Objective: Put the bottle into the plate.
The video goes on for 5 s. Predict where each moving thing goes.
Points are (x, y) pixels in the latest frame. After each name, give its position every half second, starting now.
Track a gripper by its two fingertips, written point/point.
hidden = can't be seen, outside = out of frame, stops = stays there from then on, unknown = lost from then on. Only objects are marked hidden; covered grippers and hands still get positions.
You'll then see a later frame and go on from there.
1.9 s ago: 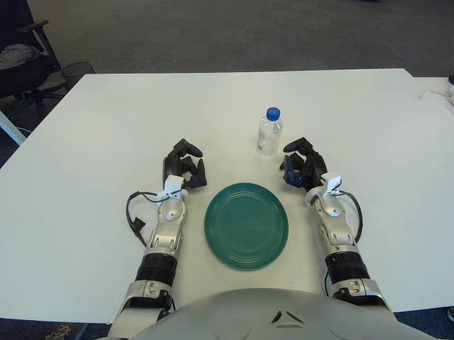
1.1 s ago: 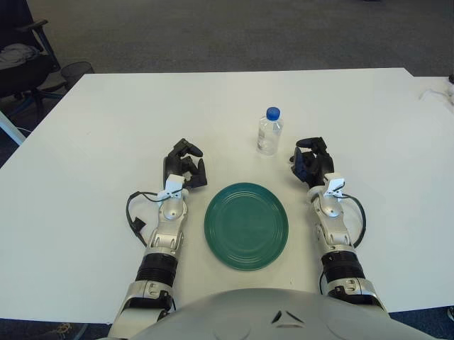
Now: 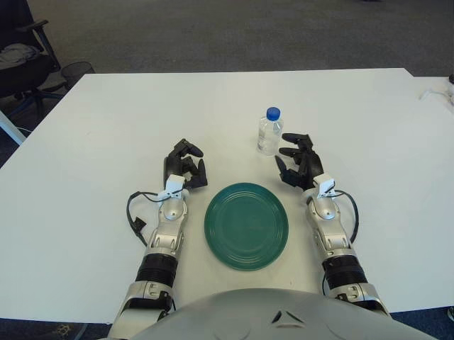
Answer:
clear plastic bottle with blue cap: (270, 132) (264, 127) (260, 123) (260, 123) (260, 123) (259, 123) (258, 120) (258, 121) (254, 122) stops
right gripper: (276, 156)/(282, 136) (268, 170)/(280, 132) (262, 181)/(279, 130) (263, 176)/(282, 128) (265, 161)/(289, 122) (264, 139)/(291, 110) (255, 116)/(285, 99) (247, 117)/(275, 100) (239, 123)/(265, 103) (237, 127)/(262, 106) (237, 127)/(262, 106)

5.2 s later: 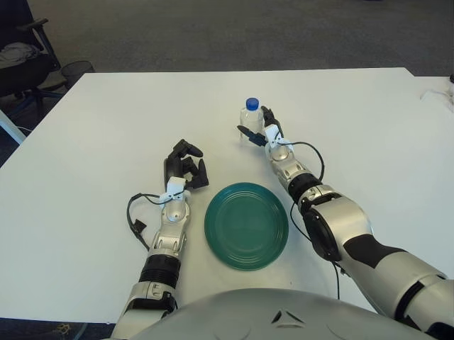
clear plastic bottle with blue cap: (251, 123) (254, 117) (238, 120) (221, 124) (203, 126) (185, 127) (178, 127) (177, 128) (177, 128) stops
right gripper: (238, 127)/(262, 106) (251, 115)/(267, 113) (256, 115)/(266, 116) (261, 114)/(266, 119) (262, 114)/(266, 121) (262, 115)/(265, 122) (264, 117)/(268, 123) (269, 121)/(272, 126) (279, 141)/(284, 143) (294, 150)/(300, 153) (294, 157)/(300, 159)

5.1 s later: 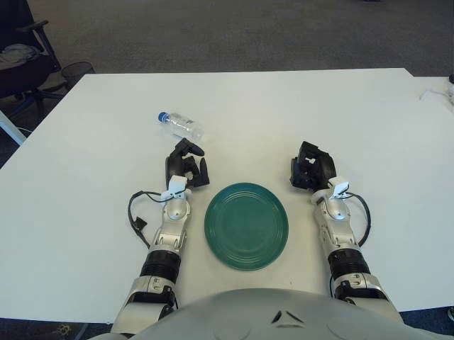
left gripper: (204, 158)/(204, 154) (172, 137)/(173, 132) (161, 113)/(164, 110) (149, 100)/(152, 96) (148, 102)/(151, 97) (162, 110)/(167, 102) (178, 124)/(180, 98) (179, 127)/(180, 89) (178, 127)/(178, 85) (172, 132)/(177, 91) (172, 136)/(185, 101)

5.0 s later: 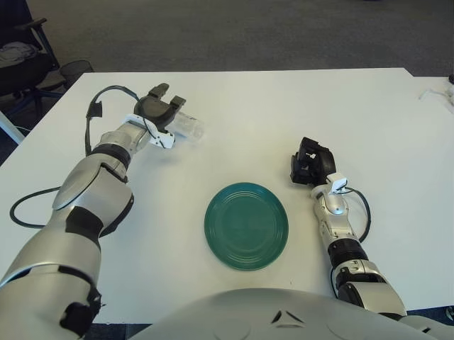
clear plastic bottle with blue cap: (183, 125) (183, 125) (183, 125) (183, 125) (183, 125) (182, 126) (184, 129) (188, 129) stops
left gripper: (172, 136)/(185, 101) (175, 138)/(191, 104) (178, 138)/(194, 103) (179, 137)/(195, 104) (179, 138)/(194, 108) (177, 140)/(189, 114) (180, 142)/(192, 116) (183, 142)/(195, 116) (184, 144)/(196, 118) stops

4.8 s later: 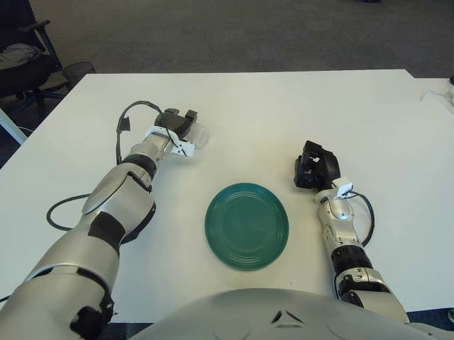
clear plastic bottle with blue cap: (189, 131) (191, 132) (194, 132) (194, 133) (194, 133) (194, 134) (194, 134) (194, 132) (200, 118) (208, 98) (224, 101)
left gripper: (184, 145)/(196, 118) (184, 147)/(198, 117) (186, 148)/(203, 113) (185, 149)/(203, 116) (184, 150)/(204, 120) (184, 151)/(204, 123) (182, 154)/(204, 124) (186, 152)/(201, 123) (198, 135)/(206, 106) (209, 113)/(215, 84) (221, 116)/(237, 90)

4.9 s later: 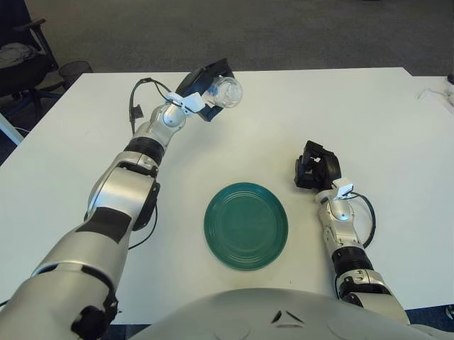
clear plastic bottle with blue cap: (221, 91) (237, 141) (236, 171) (219, 182) (216, 188) (218, 192) (221, 195) (226, 192) (233, 187) (236, 182) (239, 176)
left gripper: (221, 108)/(233, 79) (222, 150)/(253, 136) (218, 169)/(258, 170) (201, 179)/(238, 185) (199, 183)/(234, 191) (201, 186)/(235, 195) (203, 189)/(236, 198) (208, 187)/(242, 197) (216, 181)/(250, 191) (218, 177)/(253, 186) (221, 171)/(255, 180)

